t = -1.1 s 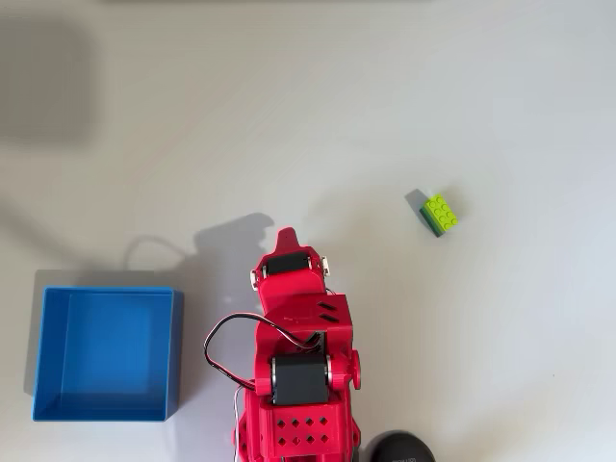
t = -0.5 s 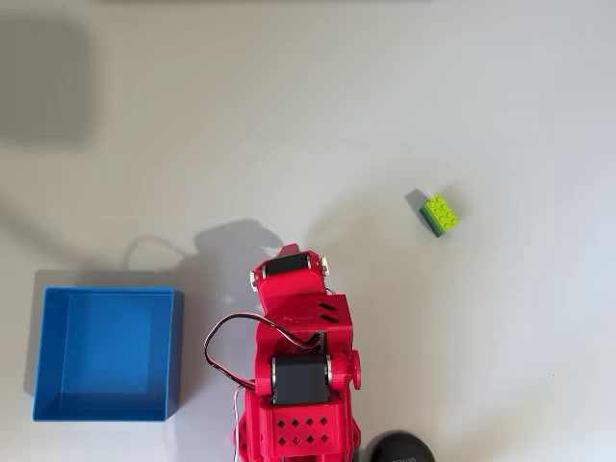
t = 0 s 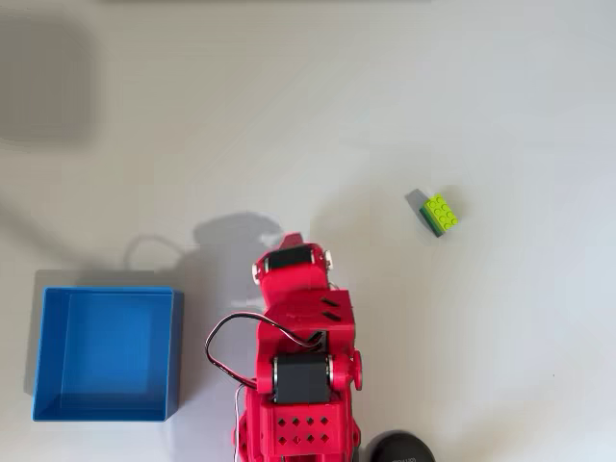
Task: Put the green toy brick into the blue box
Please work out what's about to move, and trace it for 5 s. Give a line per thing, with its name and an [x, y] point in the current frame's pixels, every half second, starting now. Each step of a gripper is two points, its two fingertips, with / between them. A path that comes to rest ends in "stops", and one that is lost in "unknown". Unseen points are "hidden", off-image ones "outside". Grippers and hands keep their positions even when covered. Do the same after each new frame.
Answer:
red robot gripper: [293, 233]/[294, 254] [322, 197]/[319, 243] [396, 188]/[376, 241] [464, 183]/[426, 241] [483, 190]/[434, 239] [467, 197]/[430, 234] [449, 206]/[430, 226] [406, 177]/[395, 198] [271, 157]/[274, 181] [142, 221]/[160, 239] [73, 308]/[95, 319]

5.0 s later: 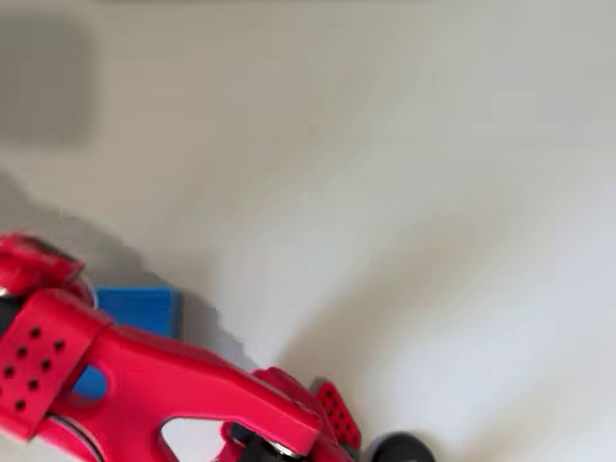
green toy brick: hidden [86, 336] [82, 330] [105, 339] stops
red robot gripper: [73, 308]/[95, 319] [69, 330]/[94, 339] [60, 324]/[93, 336] [46, 320]/[94, 336] [122, 258]/[155, 286] [198, 196]/[216, 236] [269, 167]/[275, 212] [284, 211]/[287, 243] [285, 235]/[287, 255] [283, 229]/[286, 246] [285, 228]/[287, 245]

